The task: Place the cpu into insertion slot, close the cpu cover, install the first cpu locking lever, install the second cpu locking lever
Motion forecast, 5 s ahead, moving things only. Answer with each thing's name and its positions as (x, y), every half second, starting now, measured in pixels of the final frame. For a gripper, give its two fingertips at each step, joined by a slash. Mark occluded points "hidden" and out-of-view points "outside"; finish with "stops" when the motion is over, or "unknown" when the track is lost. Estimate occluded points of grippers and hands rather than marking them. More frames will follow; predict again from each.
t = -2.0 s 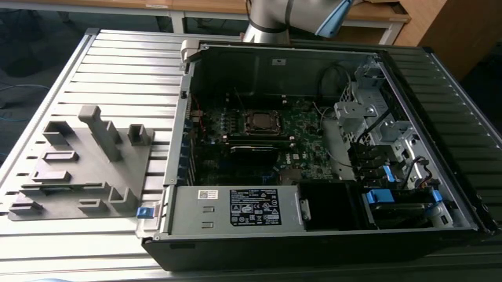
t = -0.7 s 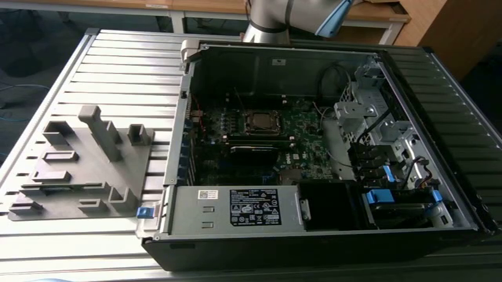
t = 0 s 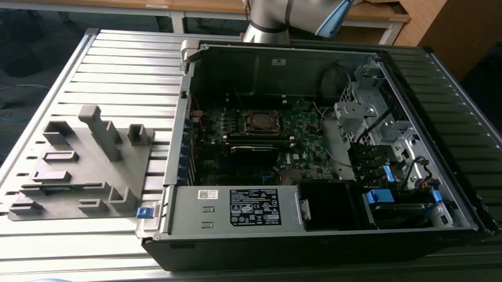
gripper: outside outside outside outside (281, 2)/(281, 2) (281, 7)/(280, 7) (280, 12)/(279, 12) (279, 15)/(279, 15) (279, 19)/(279, 19) (278, 24)/(278, 24) (278, 29)/(277, 29)

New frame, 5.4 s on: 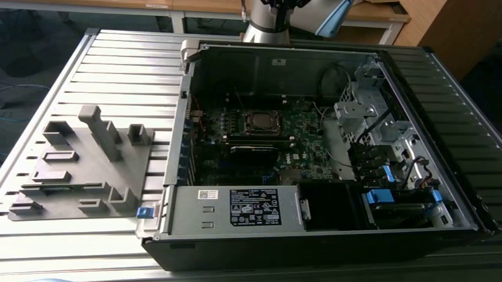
gripper: (277, 33)/(277, 33) (277, 38)/(276, 38) (276, 42)/(276, 42) (276, 42)/(276, 42) (276, 42)/(276, 42) (276, 43)/(276, 43) (276, 46)/(276, 46) (275, 48)/(275, 48) (275, 48)/(275, 48) (275, 51)/(275, 51) (275, 55)/(274, 55)

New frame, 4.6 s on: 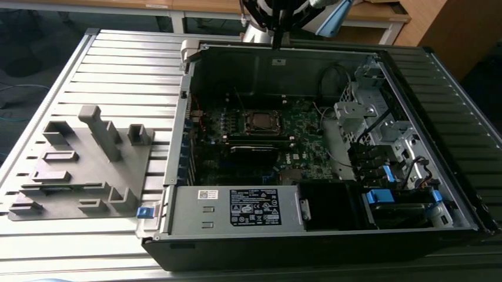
gripper: (275, 51)/(275, 51) (274, 55)/(274, 55) (274, 59)/(274, 59) (273, 62)/(273, 62) (273, 66)/(272, 66) (272, 69)/(272, 69) (272, 73)/(271, 73) (272, 74)/(271, 74) (271, 76)/(271, 76) (271, 80)/(270, 80) (270, 83)/(270, 83)

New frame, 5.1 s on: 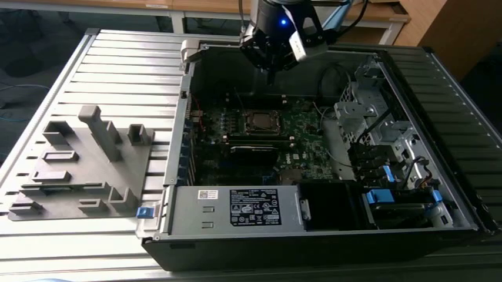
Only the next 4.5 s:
gripper: (270, 83)/(270, 83) (270, 83)/(270, 83) (270, 85)/(270, 85) (270, 88)/(270, 88) (267, 88)/(267, 88) (261, 89)/(261, 89) (258, 90)/(257, 90) (254, 91)/(253, 91) stops

